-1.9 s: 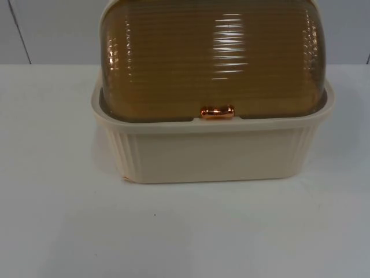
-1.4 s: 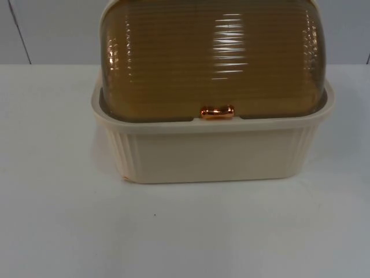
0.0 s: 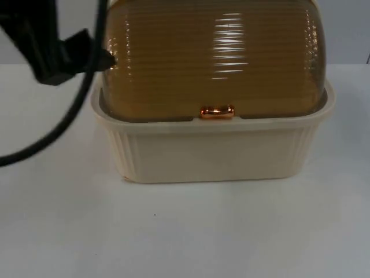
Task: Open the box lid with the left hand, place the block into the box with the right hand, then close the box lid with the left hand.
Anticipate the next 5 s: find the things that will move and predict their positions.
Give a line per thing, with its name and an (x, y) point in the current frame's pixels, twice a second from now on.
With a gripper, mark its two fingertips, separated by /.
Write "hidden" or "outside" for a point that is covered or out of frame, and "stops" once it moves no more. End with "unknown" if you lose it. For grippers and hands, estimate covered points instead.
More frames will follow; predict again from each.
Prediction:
robot's left gripper: outside/(99, 60) outside/(192, 38) outside/(231, 61) (237, 78)/(244, 146) (233, 116)/(237, 185) (233, 150)/(233, 169) (226, 147)/(226, 148) (215, 129)/(215, 129) (209, 125)/(209, 125) (215, 128)/(215, 128) (214, 121)/(214, 121)

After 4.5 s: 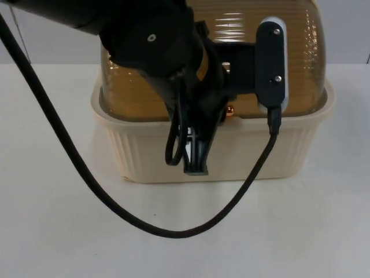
translucent amber box lid: (213, 58) (213, 54) (213, 46) (212, 34) (212, 21) stops
robot's left gripper: (215, 128)/(215, 128) (214, 121)/(214, 121) (207, 109)/(207, 109) (206, 89)/(206, 89) (198, 57)/(198, 57) (178, 30)/(178, 30) (173, 33)/(173, 33) outside outside stops

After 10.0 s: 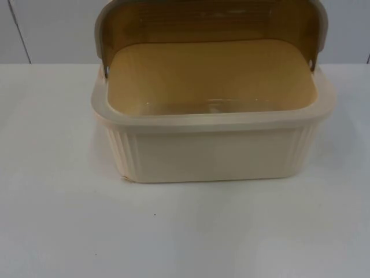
red block: hidden (239, 8) (236, 63) (239, 79) (237, 71) (228, 77) (227, 106) (224, 113) (220, 114) stops
robot's right gripper: outside outside (225, 66)/(252, 59) (231, 83)/(258, 76) (224, 72)/(250, 66) (215, 82)/(240, 77) (207, 85)/(247, 75) (192, 80)/(239, 68) (199, 76)/(249, 65) (235, 86)/(283, 65) outside

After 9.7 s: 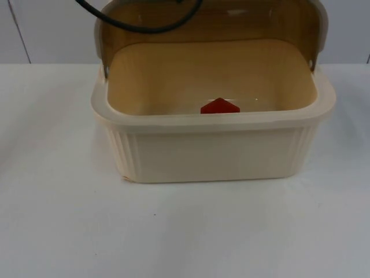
translucent amber box lid: (212, 21) (212, 20) (213, 21) (213, 30) (213, 45) (213, 57) stops
robot's left gripper: outside outside (213, 8)/(213, 8) (238, 39)/(238, 39) (228, 71)/(228, 72) (233, 89)/(233, 90) outside outside outside outside outside

